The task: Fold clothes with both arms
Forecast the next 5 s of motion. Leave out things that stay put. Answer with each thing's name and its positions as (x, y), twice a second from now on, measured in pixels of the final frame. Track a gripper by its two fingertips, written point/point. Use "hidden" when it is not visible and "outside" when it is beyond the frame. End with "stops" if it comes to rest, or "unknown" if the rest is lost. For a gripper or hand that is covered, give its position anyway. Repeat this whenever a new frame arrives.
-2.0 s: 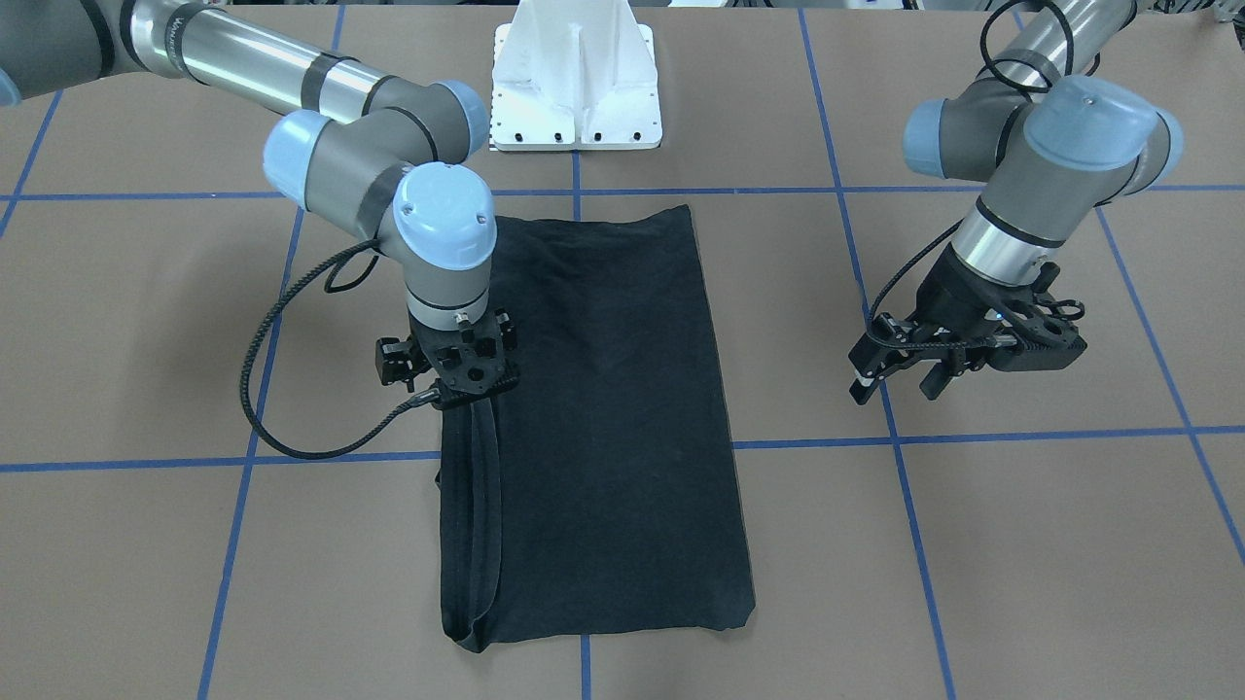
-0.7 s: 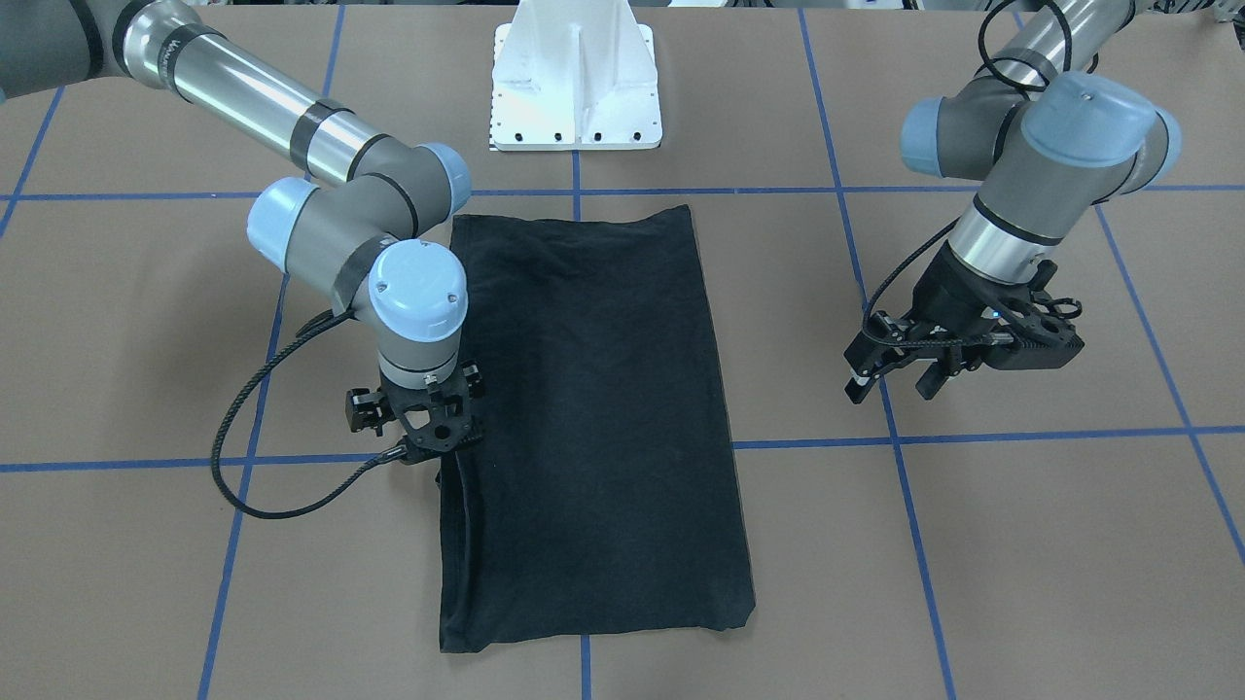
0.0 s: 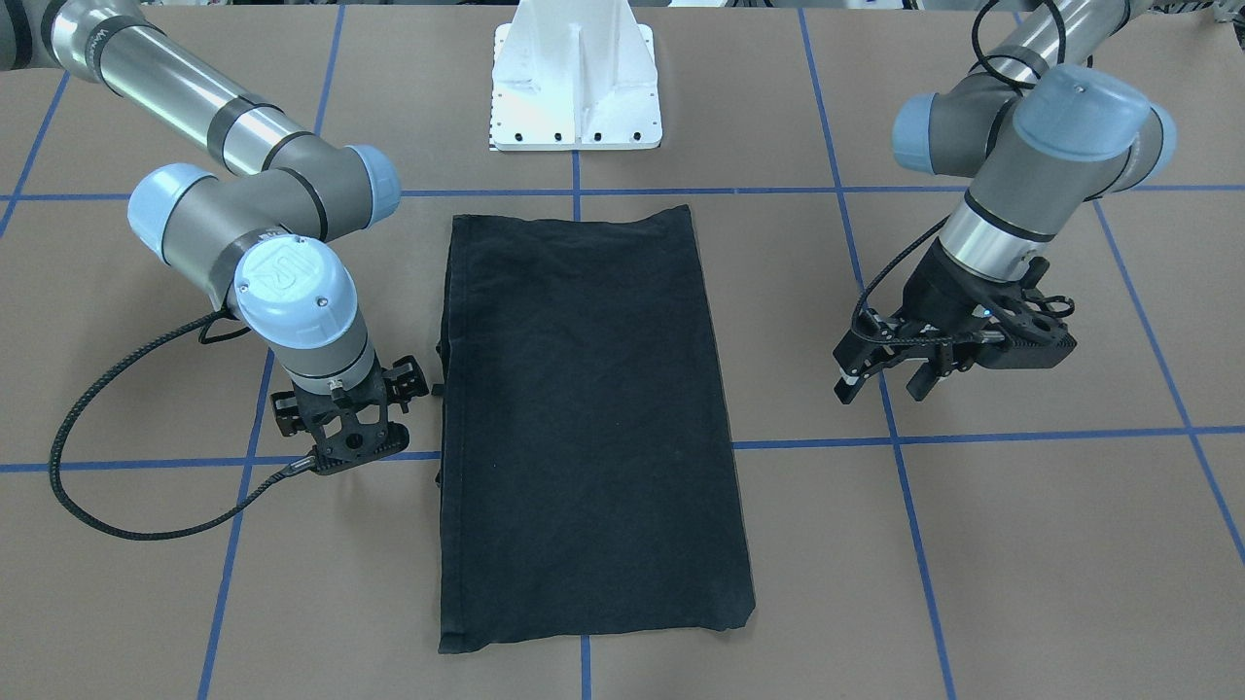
robot's left gripper: (911, 397)/(844, 399) (890, 398)/(820, 395) (878, 373)/(808, 364) (825, 310)/(769, 298) (739, 249)/(692, 242) (718, 228)/(672, 224) (706, 216)/(659, 213) (697, 211)/(650, 209) (690, 214)/(650, 212) (686, 216)/(650, 215) (679, 218)/(648, 217)
robot's right gripper: (401, 407)/(326, 430) (434, 396)/(359, 420) (498, 331)/(423, 344) (477, 262)/(403, 274) (469, 235)/(398, 249) (466, 223)/(399, 241) stops

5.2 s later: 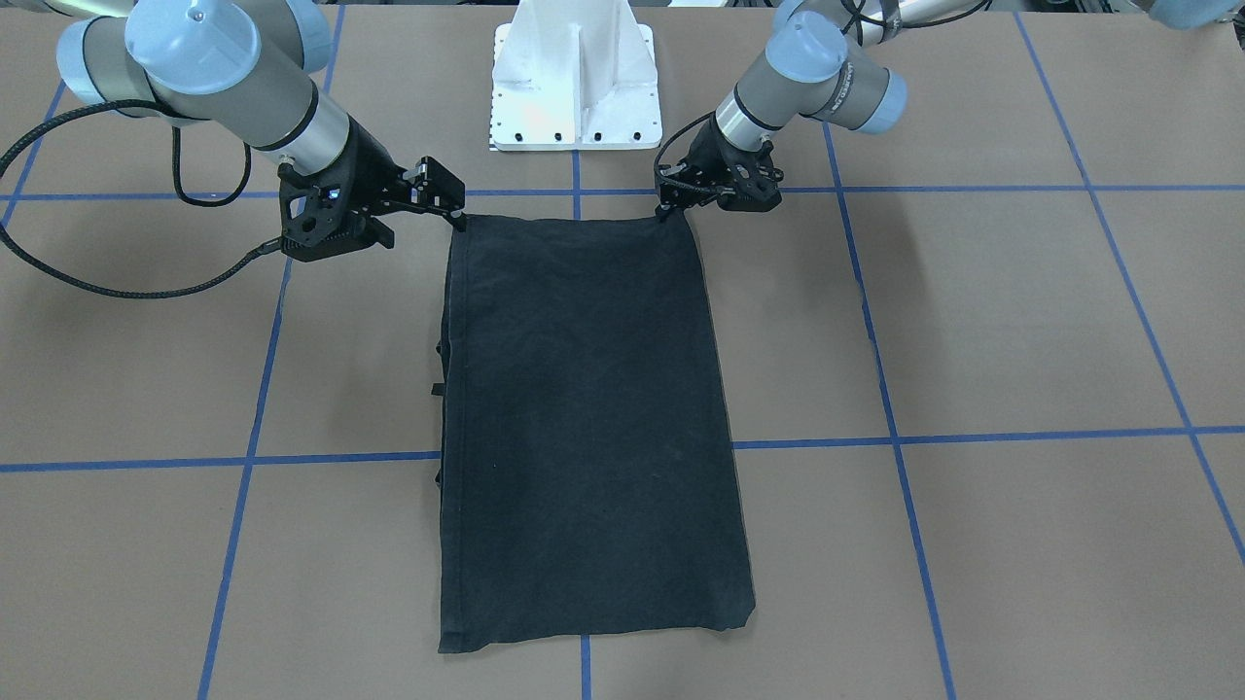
robot's right gripper: (463, 225)/(397, 241) (463, 225)/(398, 237) (492, 224)/(429, 225) (500, 221)/(438, 211) (504, 231)/(441, 220) (512, 236)/(450, 229) (511, 234)/(449, 227) (508, 237)/(447, 229) (506, 235)/(446, 227) (507, 229)/(449, 222) (492, 230)/(455, 225)

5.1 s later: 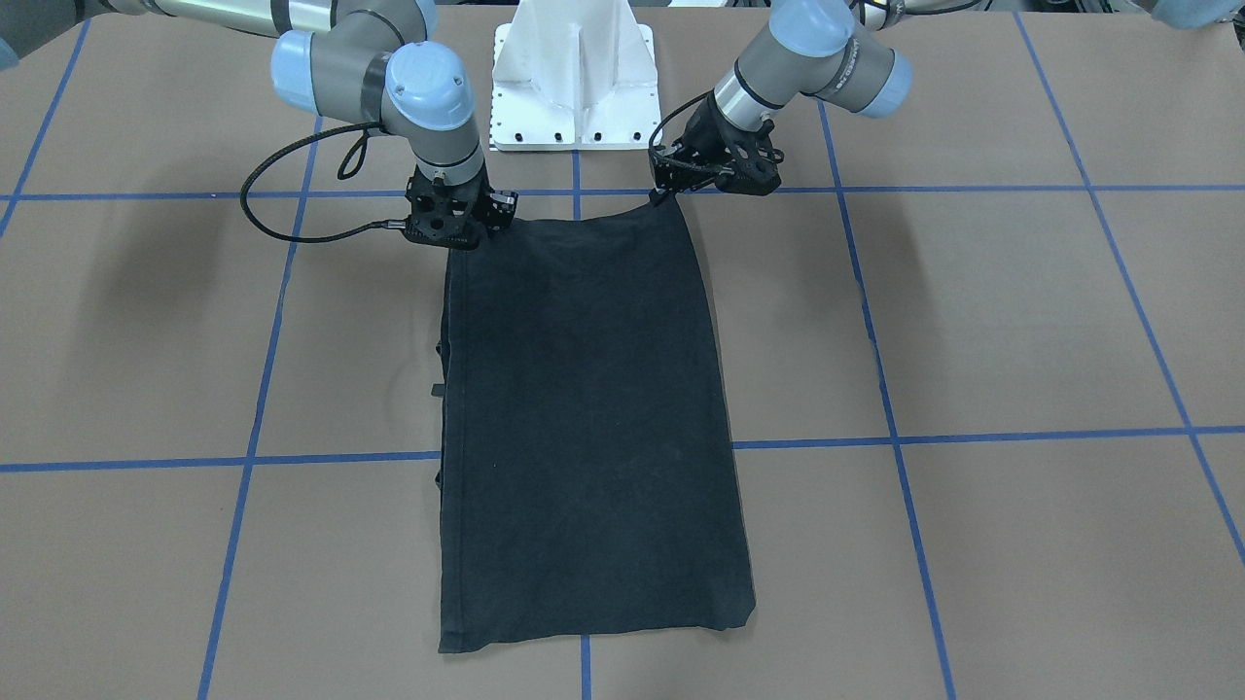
robot's right gripper: (491, 230)/(455, 226) (488, 232)/(450, 227) (492, 233)/(445, 227) (492, 234)/(443, 227) (492, 235)/(448, 229) (487, 235)/(451, 230) (488, 236)/(447, 230) (482, 235)/(452, 231) (473, 231)/(467, 230) (483, 225)/(480, 225) (490, 215)/(487, 215)

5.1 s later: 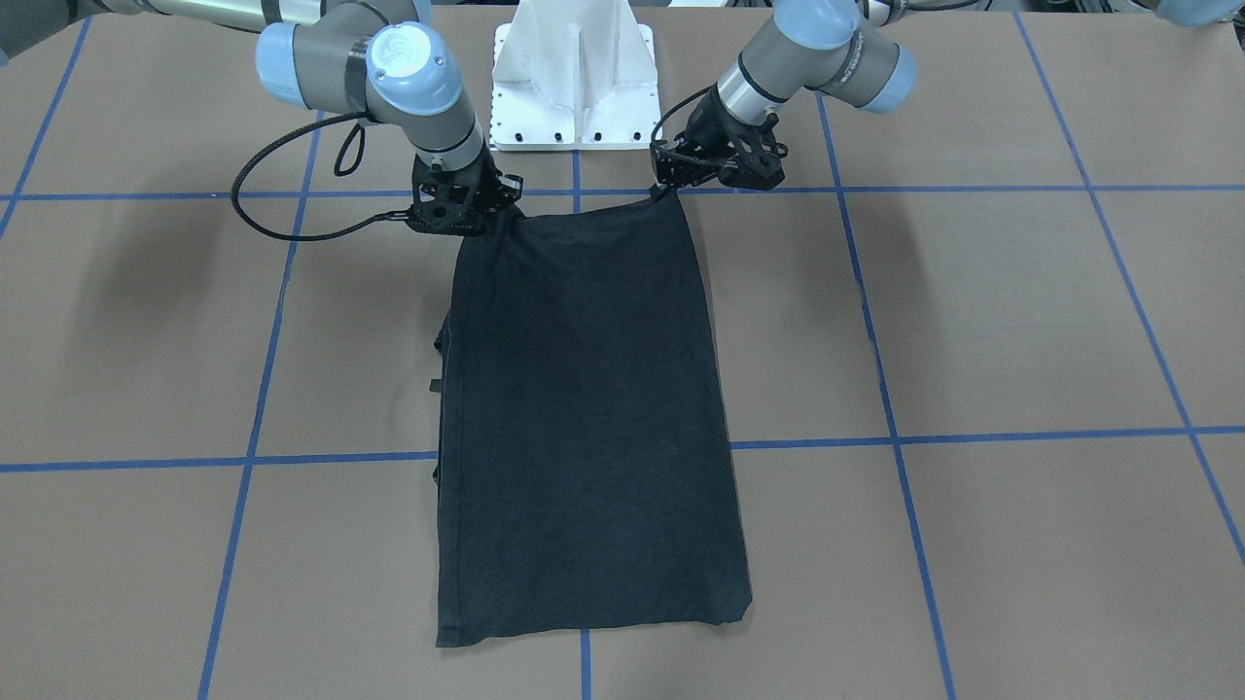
black folded garment: (588, 426) (581, 389) (577, 373) (576, 377) (577, 403) (577, 428) (578, 446) (578, 453) stops
robot's left gripper: (655, 201)/(652, 200) (659, 174)/(656, 174) (650, 153)/(647, 152) (660, 151)/(657, 151) (656, 240)/(653, 240) (681, 363)/(677, 364) (683, 435)/(679, 436) (692, 461)/(688, 462) (708, 485)/(705, 487) (695, 493)/(688, 497) (712, 484)/(666, 507)
robot's right gripper: (489, 214)/(487, 213) (469, 182)/(466, 182) (471, 155)/(468, 155) (454, 176)/(451, 176) (443, 226)/(439, 226) (465, 305)/(461, 304) (447, 375)/(443, 374) (446, 431)/(443, 430) (443, 461)/(439, 460) (435, 477)/(432, 476) (449, 491)/(394, 476)

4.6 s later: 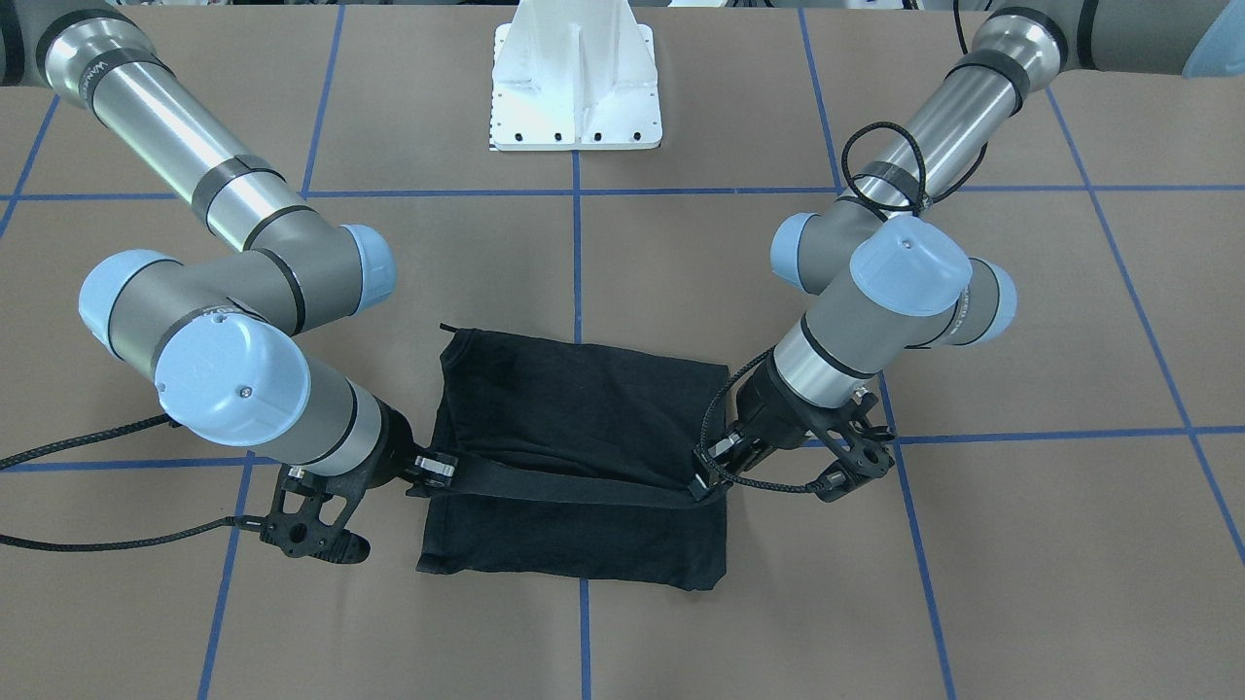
robot's left gripper: (695, 491)/(676, 499) (720, 483)/(669, 509) (761, 485)/(710, 513) (789, 475)/(736, 504) (797, 470)/(744, 501) stops
robot's right gripper: (433, 481)/(426, 480) (473, 480)/(405, 463) (528, 449)/(450, 449) (515, 449)/(437, 473) (510, 425)/(444, 453) (499, 432)/(461, 450) (484, 451)/(447, 467) (487, 454)/(454, 468) (484, 456)/(467, 463) (473, 467)/(473, 467) (464, 480)/(464, 480)

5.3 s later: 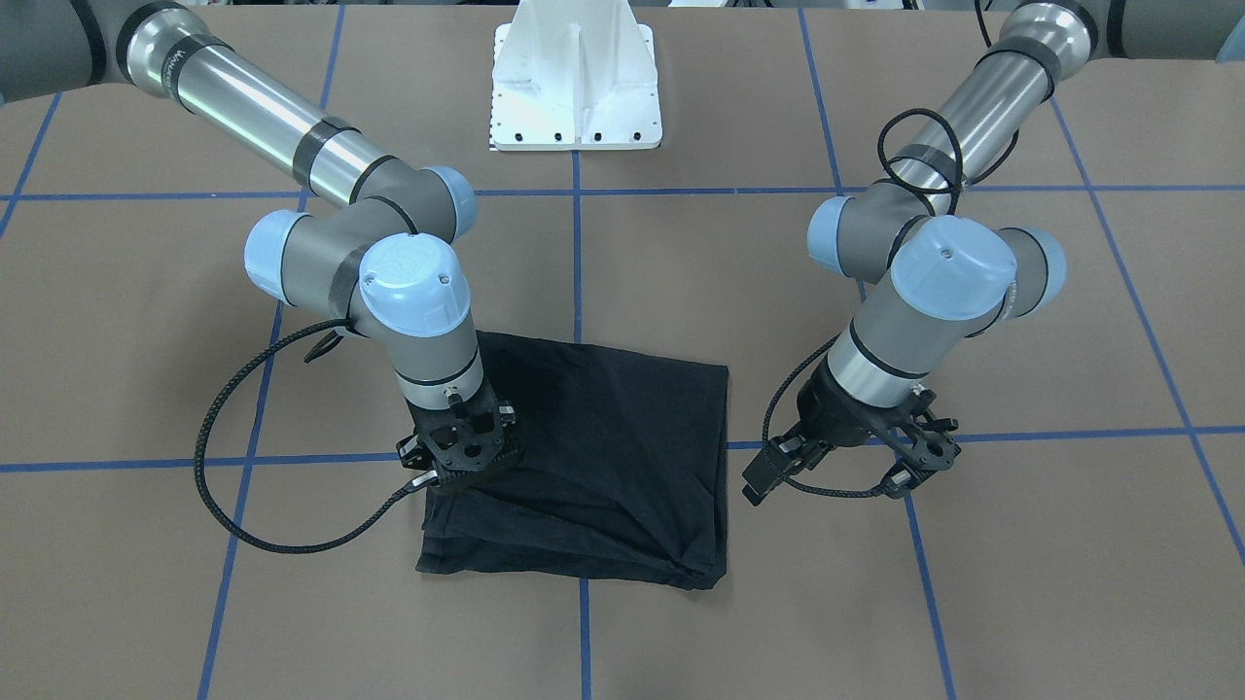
robot's left gripper: (803, 467)/(752, 498) (803, 467)/(752, 498) (802, 466)/(751, 498) (803, 466)/(752, 498) (802, 466)/(752, 498) (801, 466)/(751, 498) (800, 467)/(749, 498) (796, 467)/(745, 498) (821, 463)/(767, 489) (974, 455)/(909, 461) (1190, 429)/(1108, 423)
robot's right gripper: (473, 472)/(472, 472) (490, 462)/(455, 477) (500, 458)/(444, 481) (499, 458)/(455, 476) (485, 463)/(470, 469) (475, 468)/(475, 468) (447, 498)/(447, 498) (441, 504)/(440, 504) (420, 487)/(383, 498) (292, 423)/(186, 434) (118, 414)/(2, 422)

